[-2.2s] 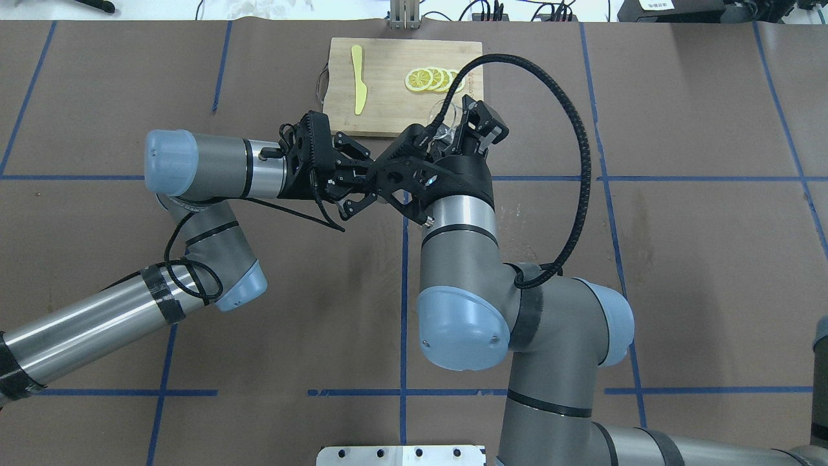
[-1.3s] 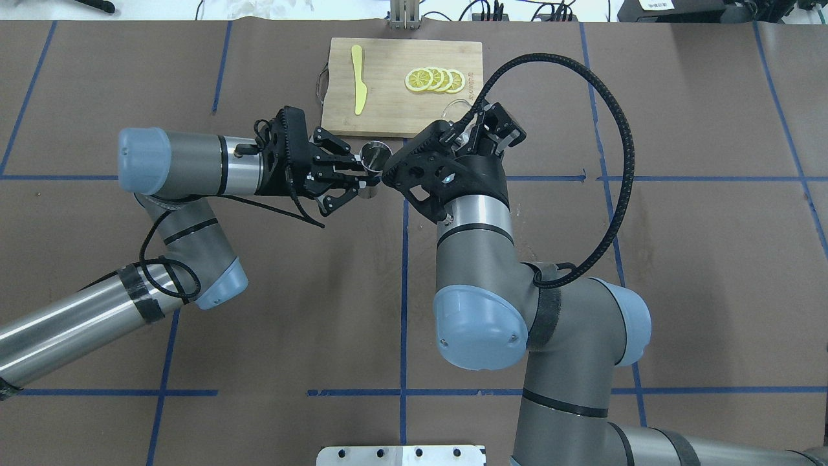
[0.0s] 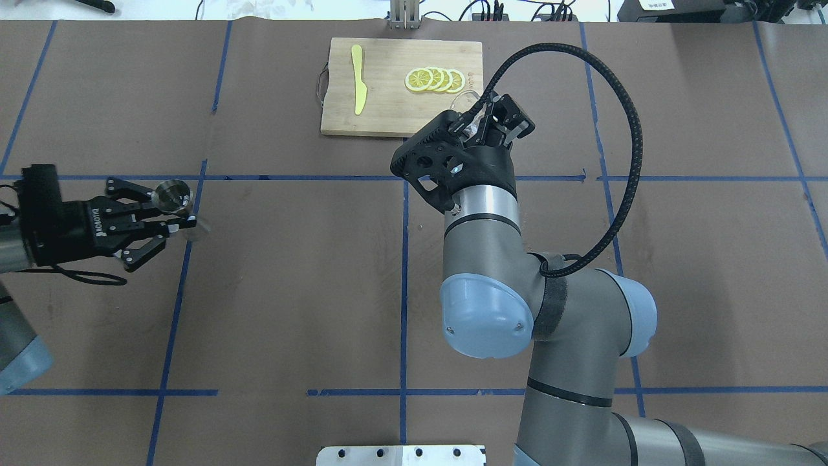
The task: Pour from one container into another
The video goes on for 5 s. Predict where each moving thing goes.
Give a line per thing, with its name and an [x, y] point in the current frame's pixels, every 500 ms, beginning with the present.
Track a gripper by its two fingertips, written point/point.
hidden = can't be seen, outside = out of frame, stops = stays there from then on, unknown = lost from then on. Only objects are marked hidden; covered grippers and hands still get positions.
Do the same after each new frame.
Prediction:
steel jigger: [181, 208] [94, 204] [66, 219] [83, 246] [90, 257] [96, 267] [103, 266] [110, 259] [117, 256] [122, 259] [130, 261]
robot's left gripper: [198, 207]/[201, 218] [101, 203]/[107, 213] [81, 215]/[86, 224] [98, 245]/[104, 252] [80, 263]/[89, 267] [98, 265]/[108, 269] [110, 259]/[120, 264] [119, 253]/[129, 258] [127, 253]/[136, 259] [132, 255]/[141, 261] [140, 259]/[149, 265]

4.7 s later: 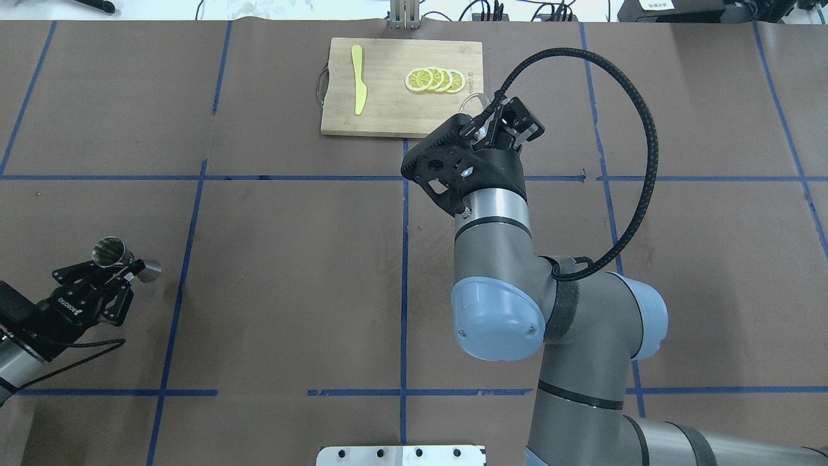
steel jigger: [124, 260] [133, 263] [137, 265] stops
robot's left gripper: [134, 256]/[143, 263] [143, 260]/[151, 266] [149, 262]/[158, 268] stops

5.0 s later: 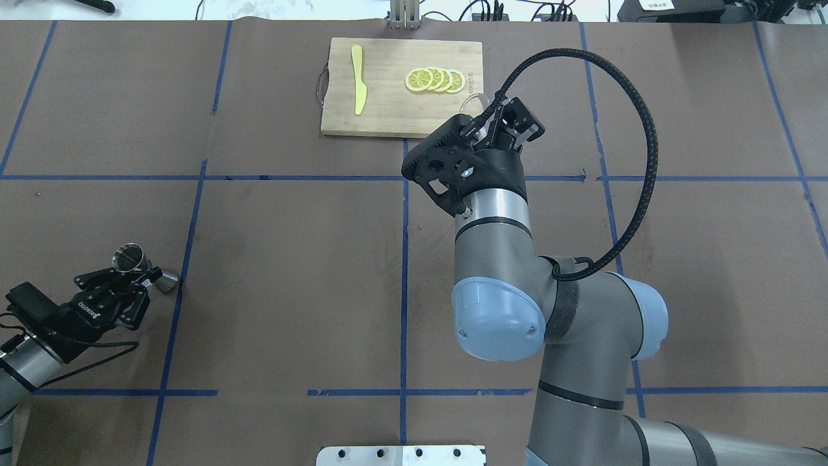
robot's left gripper: [152, 265]/[160, 271] [152, 265]/[160, 271] [152, 265]/[160, 271] [151, 264]/[161, 271] [149, 264]/[163, 273] [138, 259]/[166, 279] [131, 249]/[167, 275] [119, 231]/[157, 257] [106, 218]/[143, 249] [50, 169]/[85, 209] outside/[5, 131]

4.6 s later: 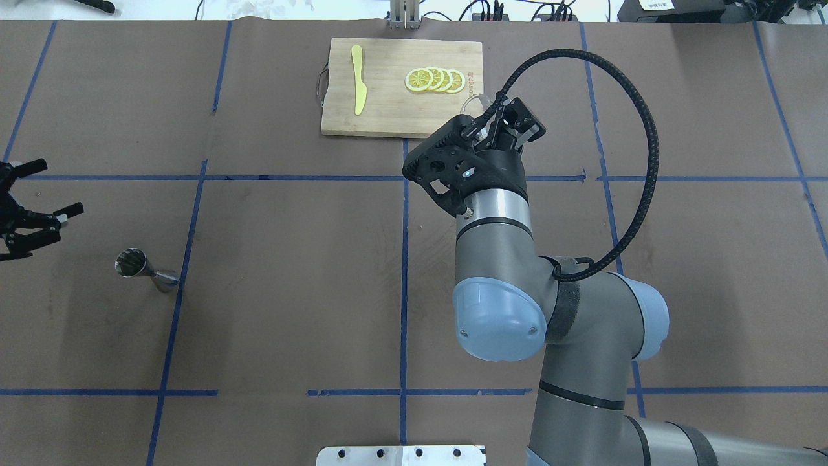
small clear glass beaker: [476, 111] [476, 111] [476, 111] [476, 111] [478, 115] [490, 129] [524, 158] [558, 178] [587, 196] [608, 213] [626, 229]
robot's left gripper: [39, 157]/[74, 198] outside outside outside outside outside outside outside stops
robot's right gripper: [473, 109]/[501, 87] [473, 109]/[501, 88] [473, 110]/[501, 88] [473, 110]/[501, 89] [473, 112]/[502, 91] [486, 126]/[515, 107] [514, 148]/[545, 134] [547, 167]/[578, 158] [569, 187]/[599, 182] [587, 204]/[614, 201] [613, 212]/[640, 211]

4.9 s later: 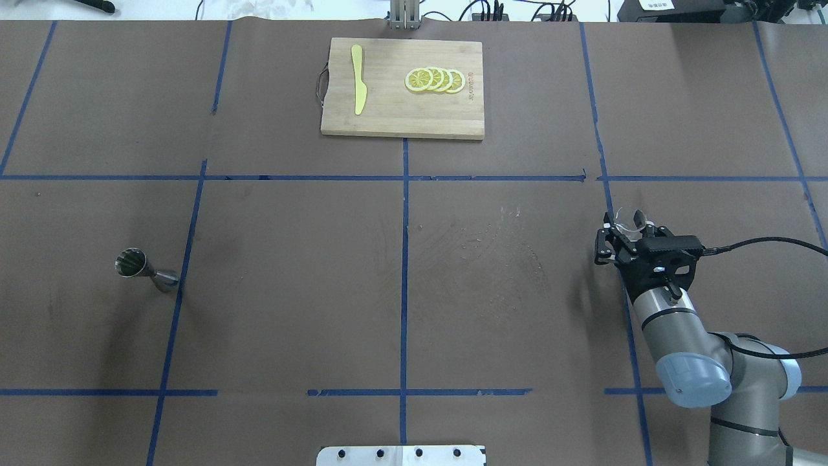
small clear glass beaker: [625, 227] [629, 236] [633, 245] [638, 253] [644, 255] [649, 258] [642, 258] [633, 258] stops
robot's right gripper: [605, 210]/[632, 208] [621, 222]/[648, 221] [617, 235]/[643, 234] [618, 238]/[644, 237] [618, 239]/[643, 238] [611, 241]/[653, 240] [606, 242]/[654, 241] [596, 239]/[642, 238] [602, 238]/[646, 237] [605, 236]/[652, 236] [613, 230]/[664, 228]

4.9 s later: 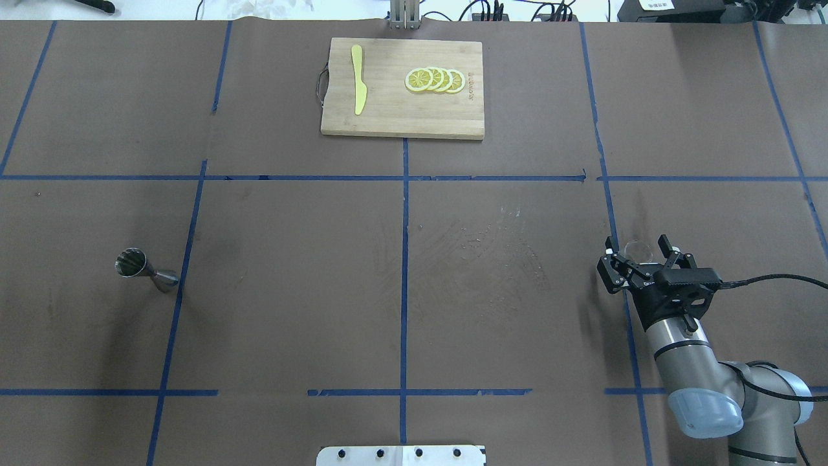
robot's right gripper: [611, 232]/[661, 231] [607, 224]/[659, 220] [639, 173]/[691, 166] [755, 142]/[810, 126] outside outside outside stops

